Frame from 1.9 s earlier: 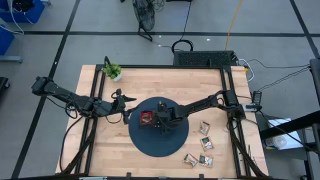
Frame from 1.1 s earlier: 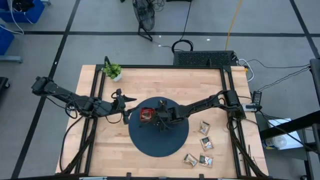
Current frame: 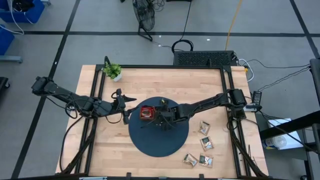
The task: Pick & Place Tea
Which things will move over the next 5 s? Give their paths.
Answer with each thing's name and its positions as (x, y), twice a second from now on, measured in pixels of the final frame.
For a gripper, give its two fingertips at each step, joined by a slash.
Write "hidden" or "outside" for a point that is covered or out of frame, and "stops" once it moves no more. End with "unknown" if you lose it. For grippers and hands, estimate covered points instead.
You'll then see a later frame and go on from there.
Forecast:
beige tea packet: (204, 128) (204, 128) hidden hidden hidden (187, 125) (183, 131) (187, 139) stops
robot's left gripper: (138, 99)/(140, 107) (138, 100)/(140, 107) (138, 100)/(140, 107) (138, 100)/(140, 106) (138, 99)/(140, 107) (138, 99)/(140, 106) (140, 93)/(143, 100) (162, 118)/(159, 124) (178, 135)/(173, 141) (183, 133)/(179, 140) (183, 133)/(180, 139)
robot's right gripper: (158, 114)/(158, 114) (184, 125)/(184, 124) (201, 132)/(208, 129) (205, 126)/(210, 125) (204, 126)/(204, 126) (183, 129)/(183, 128) (182, 136)/(182, 136) (187, 143)/(187, 143) (186, 143)/(186, 143) (186, 143)/(186, 143) (184, 141)/(184, 141)

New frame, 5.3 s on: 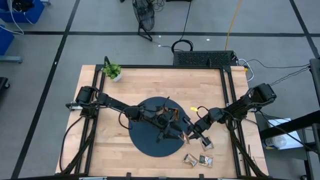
robot's left gripper: (183, 133)/(180, 139) (183, 132)/(180, 139) (179, 137)/(179, 137) (160, 117)/(160, 117) (159, 113)/(159, 113) (157, 110)/(157, 110) (157, 114)/(157, 114) (156, 113)/(156, 113) (157, 110)/(157, 111) (157, 108)/(157, 112) (156, 108)/(157, 115)
robot's right gripper: (184, 140)/(183, 140) (182, 138)/(182, 138) (182, 139)/(181, 138) (181, 139)/(180, 138) stops

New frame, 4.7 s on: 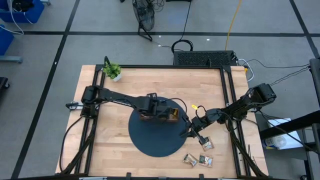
robot's left gripper: (157, 105)/(157, 112) (158, 115)/(158, 116) (159, 115)/(159, 115) (159, 117)/(159, 118) (159, 116)/(159, 116) (158, 112)/(158, 112) (157, 108)/(157, 108) (157, 106)/(157, 106) (160, 109)/(160, 111) (162, 119)/(161, 123) (158, 114)/(157, 120)
robot's right gripper: (179, 137)/(179, 136) (179, 137)/(179, 136) (179, 137)/(179, 136) (179, 137)/(179, 136) (179, 137)/(179, 136) (179, 137)/(179, 136) (179, 137)/(179, 136) (179, 137)/(179, 136) (179, 137)/(179, 136) (180, 138)/(179, 136) (192, 145)/(192, 138)

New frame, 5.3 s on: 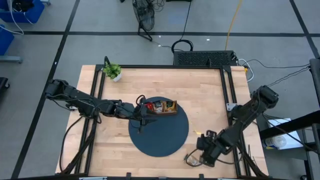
beige tea packet: hidden hidden hidden hidden (176, 114) (166, 110) (164, 112) (161, 115) (159, 117) stops
robot's left gripper: (158, 114)/(157, 120) (158, 114)/(158, 120) (158, 113)/(158, 119) (158, 112)/(159, 118) (162, 105)/(163, 109) (167, 104)/(168, 106) (167, 105)/(168, 108) (167, 104)/(168, 106) (163, 114)/(163, 114) (161, 117)/(161, 117) (154, 114)/(154, 114)
robot's right gripper: (203, 155)/(204, 147) (209, 152)/(210, 145) (208, 145)/(209, 142) (192, 137)/(192, 137) (174, 111)/(174, 111) (167, 109)/(167, 109) (165, 108)/(165, 108) (165, 108)/(165, 108) (166, 115)/(166, 112) (163, 119)/(164, 115) (161, 115)/(162, 112)

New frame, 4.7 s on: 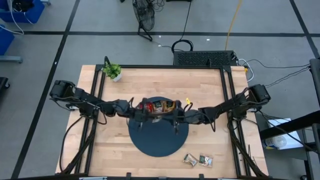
beige tea packet: (157, 119) (159, 116) (161, 112) (163, 109) (163, 107) (161, 106) (159, 107) (158, 107) hidden hidden hidden
robot's left gripper: (159, 118)/(159, 118) (156, 110)/(156, 110) (164, 110)/(164, 110) (164, 109)/(164, 110) (163, 109)/(163, 109) (163, 108)/(163, 109) (159, 102)/(160, 104) (159, 102)/(159, 105) (160, 110)/(160, 110) stops

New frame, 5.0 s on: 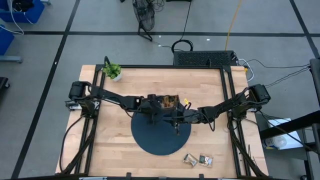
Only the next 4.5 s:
wooden tea organizer box: (161, 105) (161, 105) (161, 105) (161, 106) (163, 108) (162, 108) (162, 110) (163, 113) (162, 113) (160, 111)
round dark blue mat: (161, 125) (161, 125) (161, 125) (161, 126) (162, 127) (162, 128) (162, 130) (162, 133) stops
robot's left gripper: (160, 111)/(160, 111) (161, 107)/(161, 107) (162, 107)/(162, 107) (162, 108)/(162, 108) (160, 111)/(160, 111) (160, 109)/(160, 109) (160, 118)/(160, 118) (160, 118)/(160, 118) (159, 115)/(159, 115) (159, 112)/(159, 112)

